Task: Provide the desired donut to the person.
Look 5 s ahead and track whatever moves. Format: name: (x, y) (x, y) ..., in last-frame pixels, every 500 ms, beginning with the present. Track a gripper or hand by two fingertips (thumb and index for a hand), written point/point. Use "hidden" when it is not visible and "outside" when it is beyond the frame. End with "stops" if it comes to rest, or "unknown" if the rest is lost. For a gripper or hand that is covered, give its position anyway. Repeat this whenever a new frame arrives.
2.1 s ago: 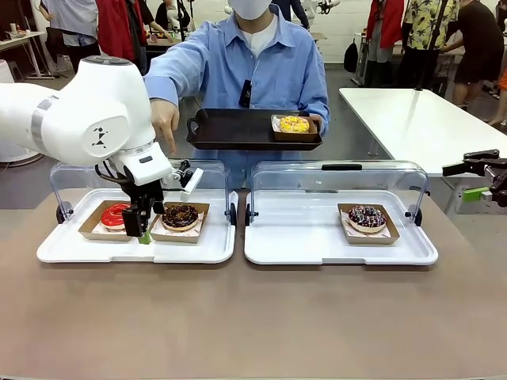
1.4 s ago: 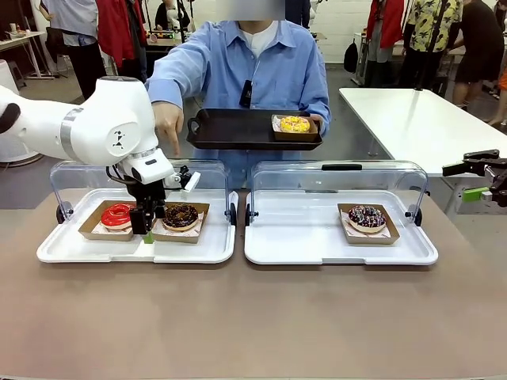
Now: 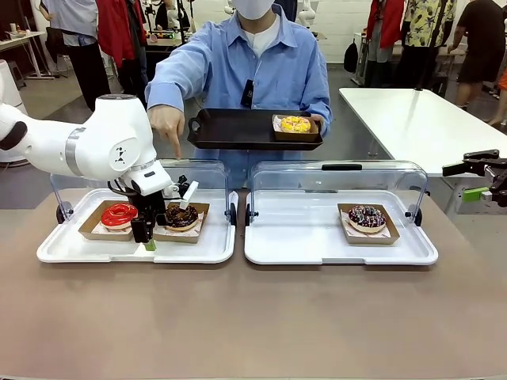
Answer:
chocolate donut in cardboard box: (181, 221) (181, 221) (181, 221) (180, 221) (179, 223) (152, 209) (128, 165) (131, 146) (133, 147) (136, 144) (139, 139)
black serving tray: (255, 129) (256, 130) (256, 130) (257, 131) (257, 131) (255, 132) (255, 130) (253, 128) (250, 132) (247, 136) (244, 139)
hand on the left: (181, 134)/(179, 158) (180, 135)/(178, 159) (180, 135)/(178, 159) (185, 128)/(183, 140) (191, 119)/(189, 138) (195, 115)/(196, 136) (195, 114)/(196, 135) (193, 112)/(193, 133) (184, 118)/(181, 136) (178, 121)/(174, 139) (173, 123)/(169, 143)
robot's left gripper: (151, 249)/(163, 226) (154, 249)/(160, 236) (157, 246)/(161, 236) (159, 242)/(160, 240) (157, 241)/(157, 241) (114, 229)/(114, 229) (84, 181)/(85, 181) (95, 155)/(95, 155) stops

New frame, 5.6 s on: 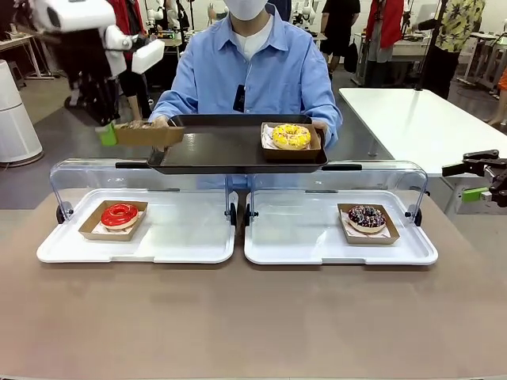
chocolate donut in cardboard box: (143, 134) (190, 101) (198, 110) (206, 120) (209, 125) (206, 131) (204, 136) (206, 136) (213, 133) (221, 129) (271, 119)
black serving tray: (240, 143) (239, 142) (239, 142) (238, 142) (237, 141) (237, 141) (237, 142) (239, 142) (247, 138) (255, 134) (299, 123)
yellow donut in cardboard box: (291, 140) (291, 139) (290, 139) (290, 138) (289, 138) (289, 138) (288, 138) (289, 138) (294, 134) (299, 129) (334, 114)
hand on the left: (167, 126)/(162, 146) (167, 126)/(162, 145) (167, 125)/(162, 144) (166, 125)/(162, 144) (166, 124)/(162, 143) (167, 124)/(162, 142) (167, 125)/(162, 144) (168, 126)/(163, 144) (176, 124)/(172, 142) (184, 122)/(181, 140) (232, 117)/(236, 132)
hand on the right: (312, 123)/(320, 139) (312, 123)/(320, 139) (312, 122)/(320, 138) (311, 121)/(319, 137) (311, 121)/(319, 137) (311, 120)/(318, 137) (310, 121)/(317, 138) (309, 122)/(317, 137) (312, 118)/(319, 132) (315, 114)/(322, 127) (343, 100)/(348, 109)
robot's left gripper: (111, 142)/(111, 141) (157, 105)/(157, 104) (184, 114)/(184, 114) (186, 124)/(186, 124) (183, 129)/(186, 126) (179, 129)/(186, 123) (176, 130)/(188, 122) (175, 129)/(188, 120) (166, 125)/(180, 117) (99, 134)/(121, 122) (86, 180)/(109, 161)

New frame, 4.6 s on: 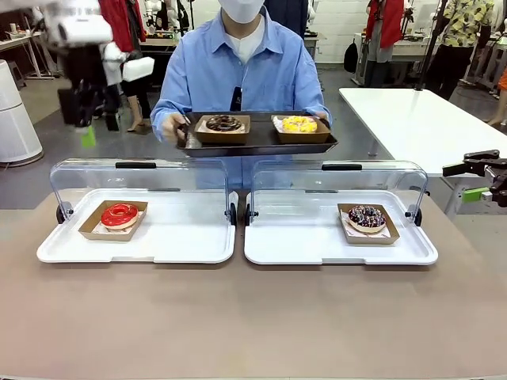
chocolate donut in cardboard box: (223, 128) (283, 117) (345, 112) (378, 110) (409, 117) (432, 129) (440, 139) (441, 143) stops
black serving tray: (257, 133) (309, 120) (358, 110) (382, 109) (408, 114) (426, 124) (433, 134) (434, 139) stops
yellow donut in cardboard box: (300, 128) (342, 111) (375, 100) (384, 96) (398, 101) (413, 112) (420, 122) (421, 126) stops
hand on the left: (185, 121)/(183, 139) (244, 116)/(249, 130) (316, 116)/(326, 127) (363, 116)/(374, 126) (409, 127)/(414, 134) (441, 142)/(438, 147) (450, 150)/(446, 156) stops
hand on the right: (315, 113)/(322, 126) (349, 97)/(355, 104) (370, 88)/(373, 96) (373, 85)/(372, 94) (383, 90)/(379, 98) (394, 101)/(389, 108) (402, 112)/(395, 118) (407, 117)/(399, 123) stops
robot's left gripper: (90, 147)/(114, 133) (87, 180)/(110, 160) (87, 181)/(110, 161) (87, 181)/(110, 161) (48, 182)/(73, 163) outside/(20, 172) outside outside outside stops

